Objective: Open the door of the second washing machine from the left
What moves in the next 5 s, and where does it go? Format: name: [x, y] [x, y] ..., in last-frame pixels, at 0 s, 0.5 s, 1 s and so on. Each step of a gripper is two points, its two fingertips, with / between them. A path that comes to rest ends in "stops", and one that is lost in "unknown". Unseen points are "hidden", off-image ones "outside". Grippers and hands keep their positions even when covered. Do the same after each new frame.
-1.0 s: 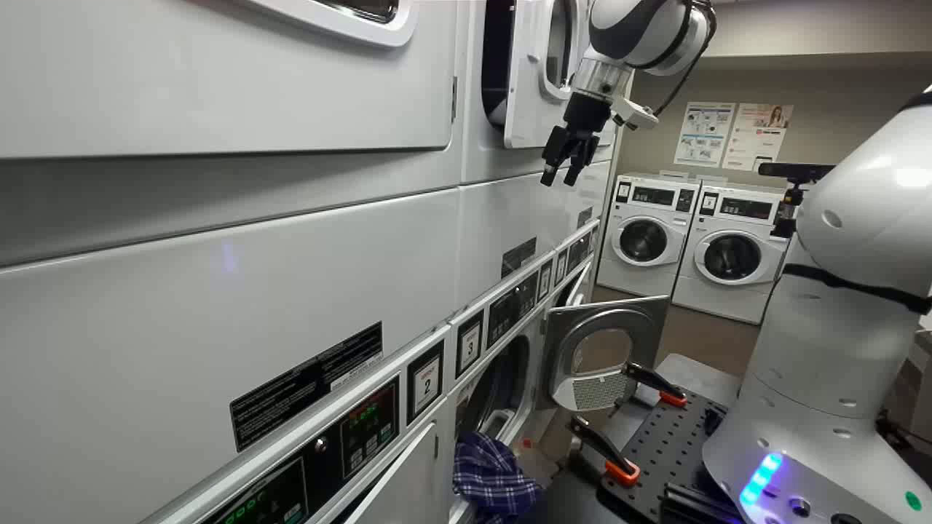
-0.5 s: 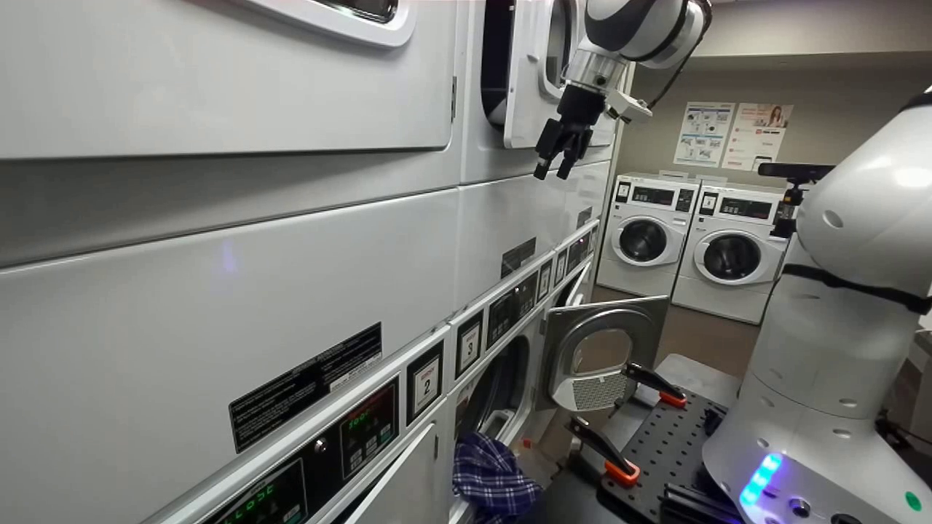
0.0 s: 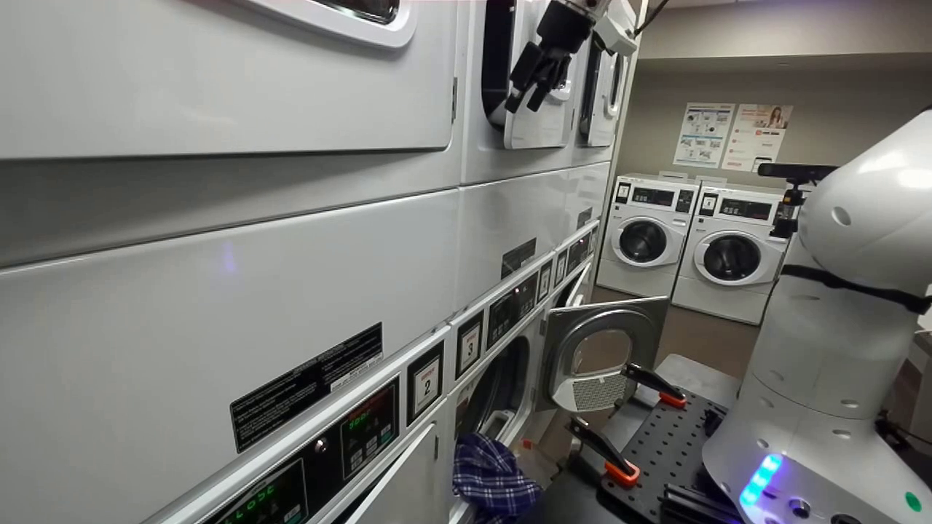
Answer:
white washing machine door: [542, 64] [542, 64] [542, 64] [542, 64] [545, 64] [550, 65] [559, 66] [571, 67] [582, 68] [651, 70] [698, 71]
gripper: [531, 109]/[511, 111] [510, 55]/[492, 53] [491, 42]/[473, 49] [475, 39]/[457, 56] [496, 39]/[479, 66] [507, 36]/[490, 70] [530, 11]/[512, 51] [544, 12]/[529, 58] [562, 13]/[555, 64] outside/[668, 16] outside/[651, 27]

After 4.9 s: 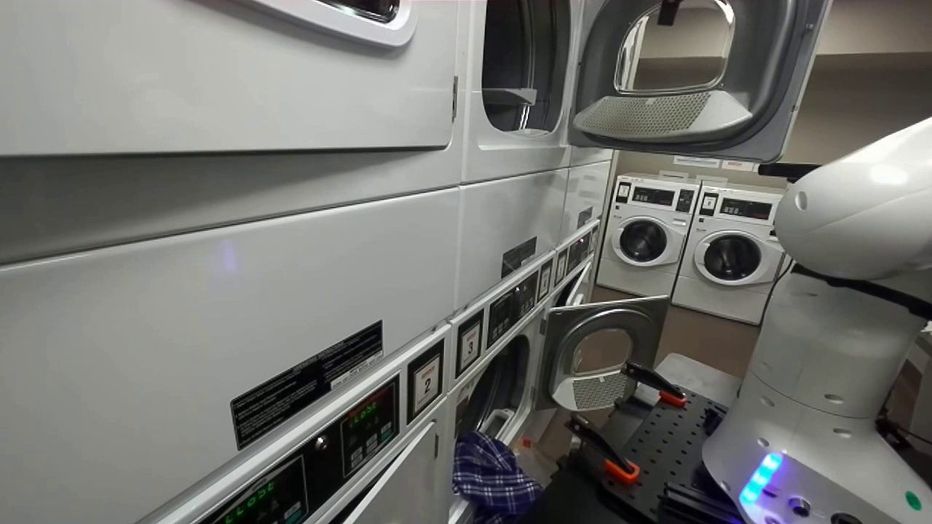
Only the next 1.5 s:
gripper: outside/[664, 21] [613, 13]/[588, 45] [576, 32]/[545, 45] [554, 42]/[523, 47]

